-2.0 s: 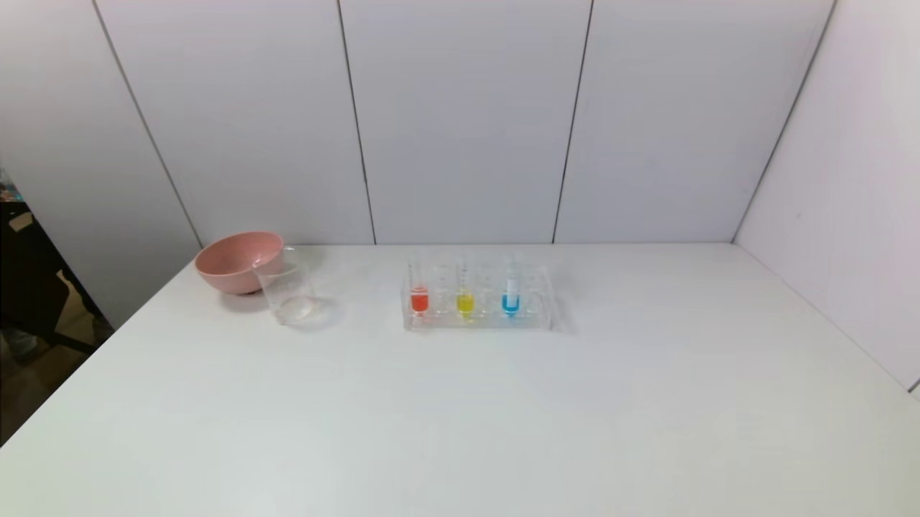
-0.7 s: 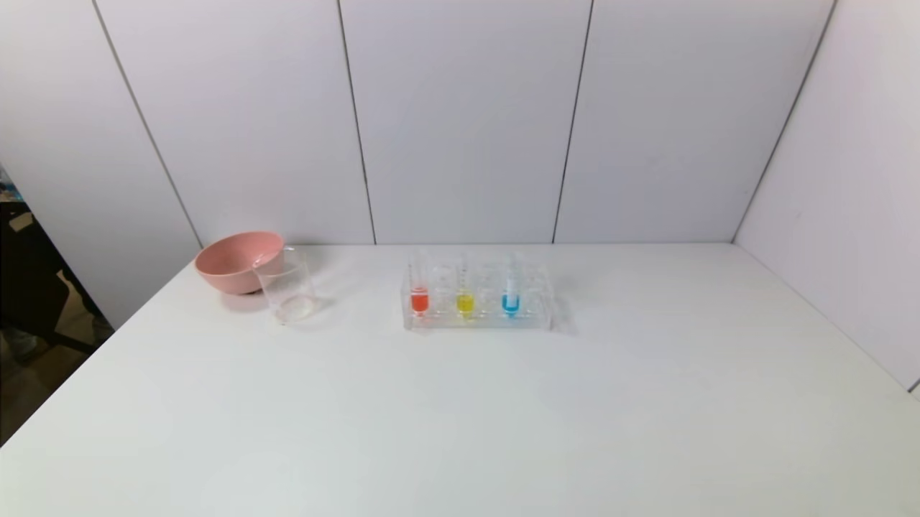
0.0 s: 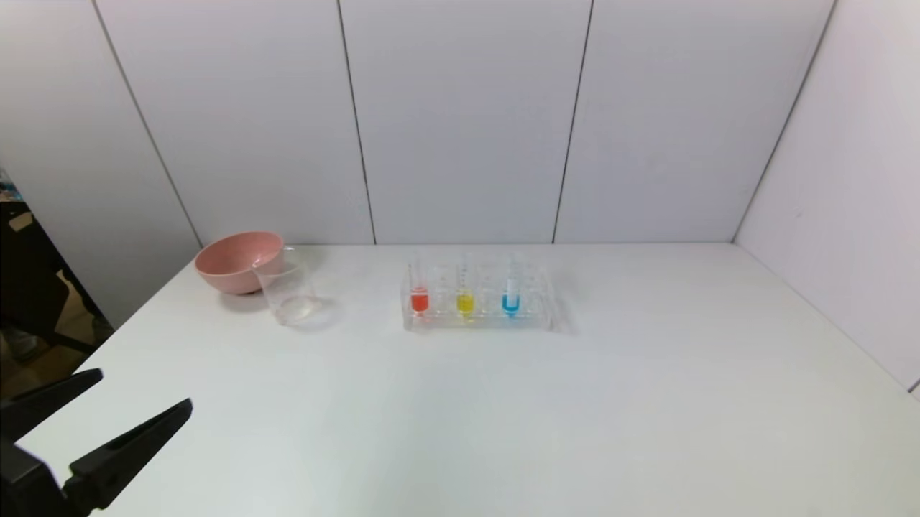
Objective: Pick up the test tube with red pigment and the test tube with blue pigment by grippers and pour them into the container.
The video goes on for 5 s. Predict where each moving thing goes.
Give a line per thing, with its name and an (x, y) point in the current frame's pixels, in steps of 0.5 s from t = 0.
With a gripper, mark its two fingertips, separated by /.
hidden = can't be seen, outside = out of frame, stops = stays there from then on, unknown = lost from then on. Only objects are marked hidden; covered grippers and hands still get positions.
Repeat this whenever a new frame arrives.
robot's left gripper: (111, 374)/(190, 398) (274, 311)/(343, 327) (338, 290)/(412, 294) (375, 292)/(441, 293) (375, 269)/(435, 269) (384, 267)/(442, 268) (396, 270)/(436, 271) (410, 270)/(424, 270) (408, 248)/(422, 249) (407, 225)/(422, 225) (394, 226)/(409, 228)

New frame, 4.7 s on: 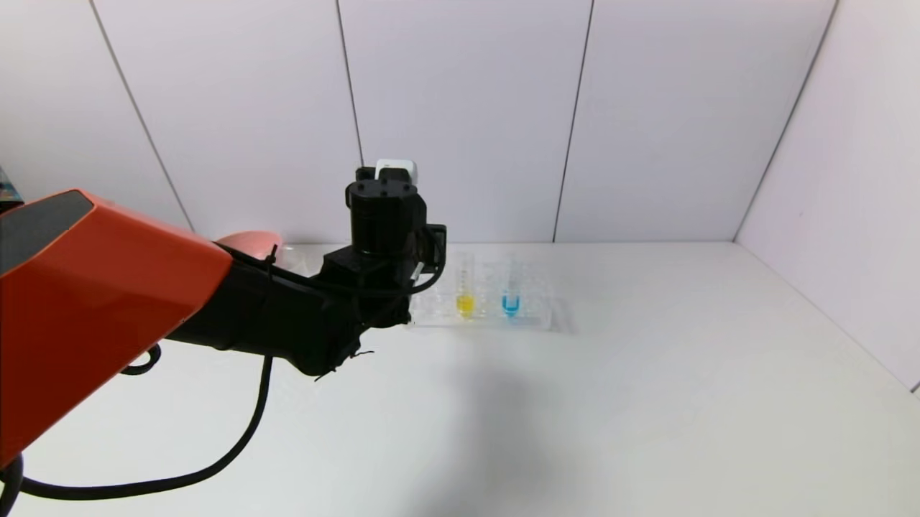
test tube with red pigment: hidden (355, 253) (307, 242) (255, 231) (217, 228) (219, 250) (217, 266) (220, 258) (219, 255) stops
robot's left gripper: (405, 221)/(420, 222) (354, 236)/(369, 239) (242, 232)/(254, 236) (191, 218)/(198, 224) (228, 207)/(234, 213) (230, 231)/(236, 240) (227, 256)/(230, 268) (234, 245)/(236, 257) stops

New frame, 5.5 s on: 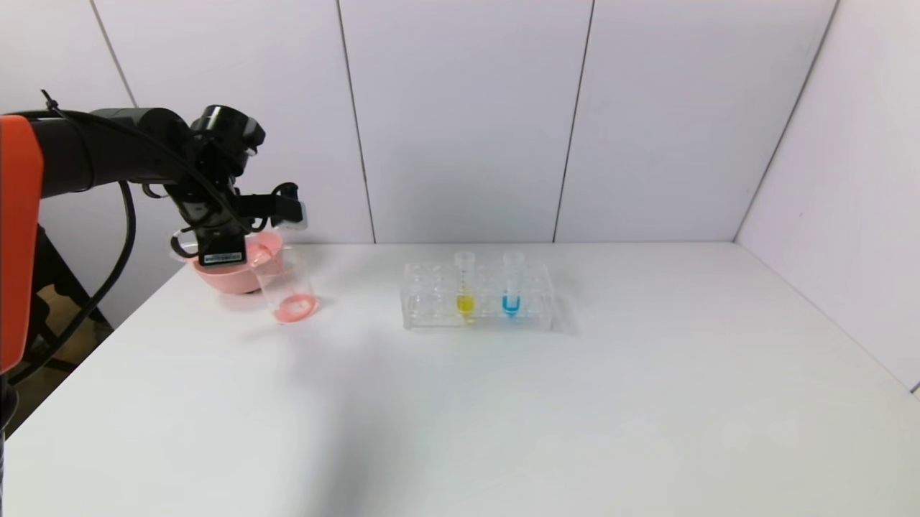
test tube with red pigment: (217, 244) (213, 241) (220, 243) (239, 248) (236, 238) (231, 227) (184, 201) (181, 206) (192, 214) (212, 238) (233, 259)
robot's left gripper: (230, 239)/(232, 252) (224, 231)/(225, 244) (226, 228)/(226, 242) (256, 231)/(259, 244) (250, 203)/(262, 211) (226, 215)/(241, 218) (176, 173)/(193, 172) (174, 188)/(190, 186) (186, 197)/(201, 195) (182, 200)/(210, 196) (165, 203)/(228, 193)

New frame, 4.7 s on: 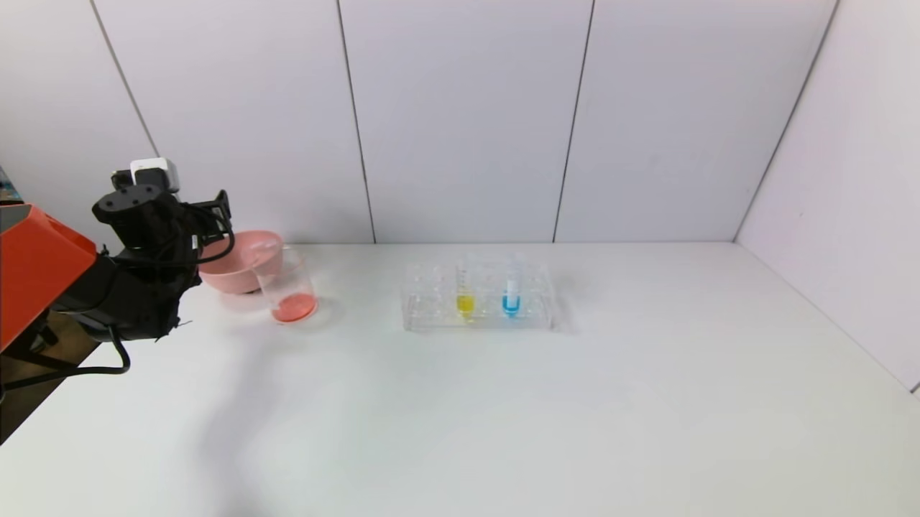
test tube with red pigment: (223, 253) (240, 264) (247, 264) hidden (249, 266) stops
robot's left gripper: (171, 202)/(221, 195) (167, 203)/(233, 194) (210, 227)/(272, 225) (300, 262)/(359, 271) (405, 269)/(477, 283) (456, 271)/(531, 276) (480, 288)/(550, 289) (481, 275)/(544, 271) (474, 274)/(531, 270) (474, 275)/(529, 272) (496, 272)/(514, 271)

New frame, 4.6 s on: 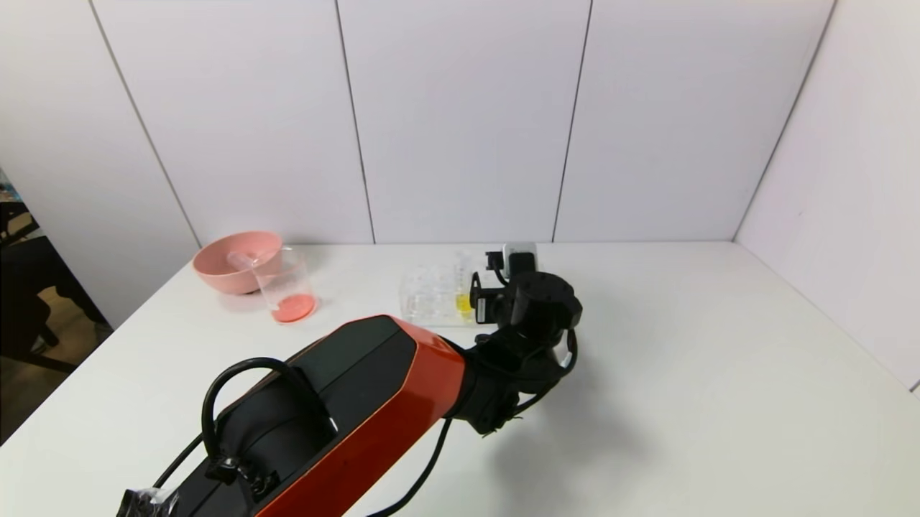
test tube with blue pigment: hidden hidden hidden hidden hidden hidden (434, 241) (317, 237) (197, 227) (198, 210) (216, 223)
robot's left gripper: (476, 275)/(526, 272) (499, 272)/(513, 271) (500, 271)/(514, 270) (502, 244)/(516, 244) (503, 221)/(517, 219) (500, 219)/(515, 218) (461, 228)/(477, 231) (317, 220)/(330, 223) (198, 210)/(204, 214) (202, 195)/(206, 198) (229, 218)/(236, 222)

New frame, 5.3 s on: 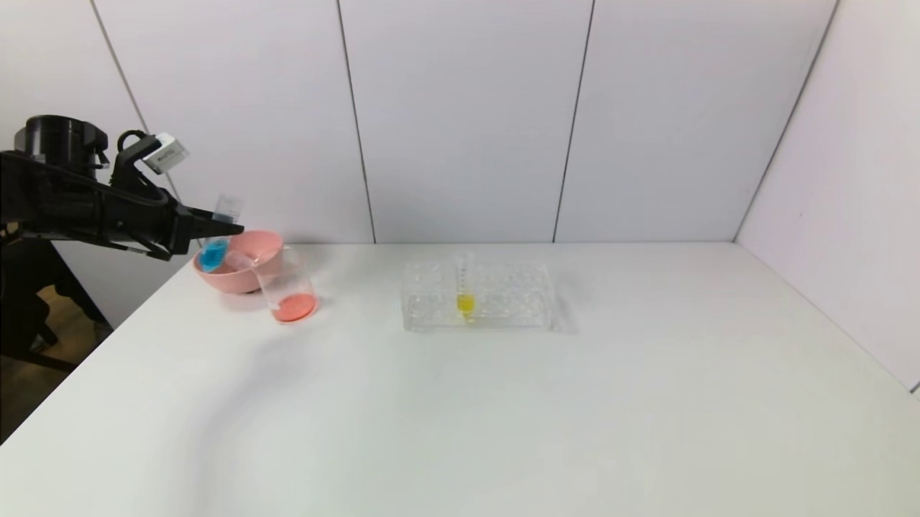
test tube with blue pigment: (220, 234) (215, 245) (210, 257) (210, 266) (217, 269) (217, 269) (214, 267) (214, 264) (214, 261) (212, 254) (216, 251)
robot's left gripper: (227, 221)/(234, 226) (234, 230)/(240, 236) (230, 253)/(235, 262) (225, 258)/(229, 268) (236, 261)/(239, 272) (232, 261)/(234, 273) (228, 260)/(230, 272) (227, 256)/(229, 269) (229, 255)/(231, 268) (226, 249)/(227, 262) (228, 244)/(229, 257)

